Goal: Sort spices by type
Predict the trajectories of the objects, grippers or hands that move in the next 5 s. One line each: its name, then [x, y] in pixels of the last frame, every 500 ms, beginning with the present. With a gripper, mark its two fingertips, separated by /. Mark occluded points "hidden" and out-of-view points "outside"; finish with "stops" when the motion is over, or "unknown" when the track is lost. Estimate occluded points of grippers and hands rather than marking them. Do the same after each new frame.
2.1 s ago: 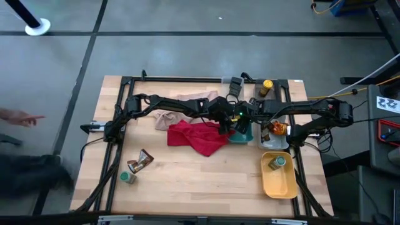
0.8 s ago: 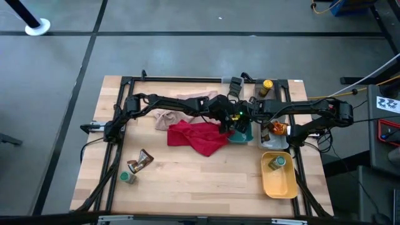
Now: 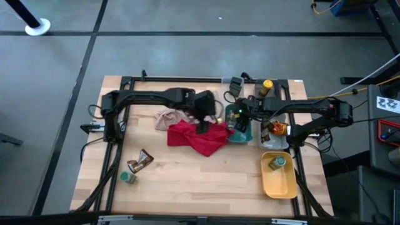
brown spice pouch: [141, 161] [141, 161] [141, 161] [140, 161] [145, 158] [172, 153] [203, 151] [213, 151] [214, 152] [212, 156] [211, 160]
robot's left gripper: [210, 115]/[210, 125] [168, 138]/[171, 148] [143, 148]/[149, 156] [140, 157]/[146, 165] [143, 158]/[145, 163] [173, 158]/[173, 159] [213, 156]/[213, 157] [218, 154]/[218, 155] [217, 159]/[217, 160] [214, 167]/[214, 167] [213, 167]/[213, 169]
robot's right gripper: [238, 118]/[241, 112] [234, 123]/[236, 116] [233, 139]/[234, 131] [234, 146]/[234, 138] [233, 146]/[234, 137] [232, 157]/[230, 148] [228, 168]/[224, 159] [220, 167]/[215, 160] [217, 163]/[213, 156] [215, 165]/[211, 160] [214, 166]/[210, 162]

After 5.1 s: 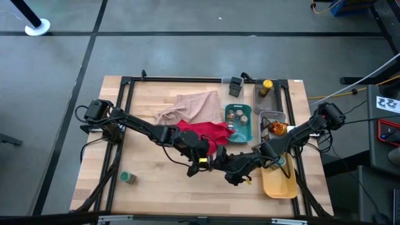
brown spice pouch: [211, 161] [213, 161] [221, 159] [246, 143] [263, 132] [267, 128] stops
robot's left gripper: [213, 167]/[213, 169] [212, 165]/[212, 167] [210, 158]/[209, 164] [205, 154]/[205, 161] [205, 155]/[205, 161] [205, 155]/[205, 161] [205, 154]/[204, 161] [178, 150]/[179, 156] [139, 159]/[144, 164] [126, 166]/[132, 171] [122, 177]/[128, 181]
robot's right gripper: [213, 166]/[210, 163] [212, 165]/[211, 163] [216, 164]/[215, 162] [234, 145]/[234, 143] [263, 130]/[263, 128] [270, 130]/[270, 128] [269, 135]/[269, 134] [270, 139]/[271, 133] stops

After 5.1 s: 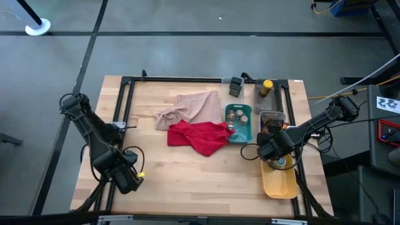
robot's right gripper: [269, 142]/[270, 133] [269, 142]/[270, 133] [269, 142]/[270, 133] [269, 142]/[270, 133] [269, 142]/[270, 133] [269, 143]/[270, 133] [269, 143]/[270, 133] [260, 148]/[261, 138] [246, 155]/[247, 146] [239, 158]/[241, 149] [239, 158]/[241, 149]

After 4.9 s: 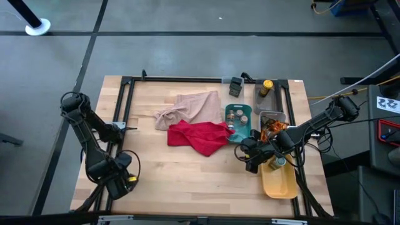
green-lidded spice jar: hidden hidden hidden hidden hidden [190, 160] [207, 149] [214, 158] [217, 161] stops
robot's left gripper: [115, 173]/[128, 181] [118, 171]/[131, 179] [123, 177]/[135, 185] [126, 179]/[134, 184] [144, 177]/[150, 181] [183, 160]/[187, 164] [203, 148]/[205, 154] [210, 158]/[211, 165] [214, 159]/[214, 166] [216, 157]/[216, 164] [219, 153]/[219, 161]
robot's right gripper: [239, 158]/[241, 149] [239, 158]/[241, 149] [239, 158]/[241, 149] [239, 158]/[241, 149] [239, 157]/[241, 148] [238, 158]/[239, 149] [225, 154]/[226, 145] [220, 158]/[218, 149] [221, 165]/[219, 157] [224, 170]/[222, 161] [223, 170]/[221, 161]

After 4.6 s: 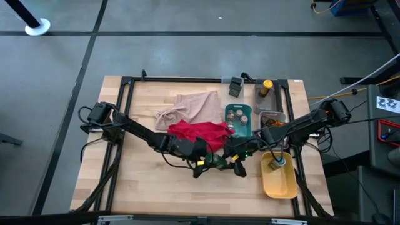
robot's left gripper: [217, 156]/[217, 163] [219, 153]/[220, 160] [221, 152]/[221, 159] [220, 157]/[219, 165] [220, 156]/[220, 164] [219, 158]/[218, 166] [218, 160]/[217, 168] [211, 161]/[211, 168] stops
robot's right gripper: [224, 170]/[222, 161] [222, 170]/[221, 161] [221, 169]/[219, 160] [225, 169]/[223, 160] [223, 168]/[222, 158] [224, 170]/[223, 161] [223, 172]/[222, 162] [221, 171]/[219, 159] [212, 165]/[211, 152] [209, 166]/[208, 154] [209, 167]/[208, 157]

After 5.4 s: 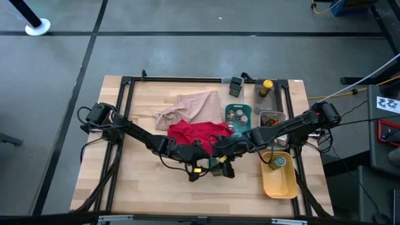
green-lidded spice jar: [215, 167] [232, 171] [258, 173] [274, 171] stops
robot's left gripper: [212, 159]/[212, 170] [210, 155]/[210, 166] [212, 150]/[212, 161] [213, 150]/[214, 161] [215, 150]/[216, 160] [215, 150]/[216, 160] [215, 150]/[216, 160] [215, 150]/[216, 160] [213, 141]/[213, 153] [169, 99]/[170, 112] [145, 96]/[146, 108]
robot's right gripper: [212, 169]/[211, 160] [227, 171]/[227, 162] [251, 173]/[252, 164] [268, 171]/[272, 163] [269, 174]/[273, 165] [265, 171]/[269, 163] [267, 170]/[272, 161] [267, 171]/[274, 161] [263, 172]/[268, 159] [269, 143]/[271, 127] [279, 126]/[279, 111]

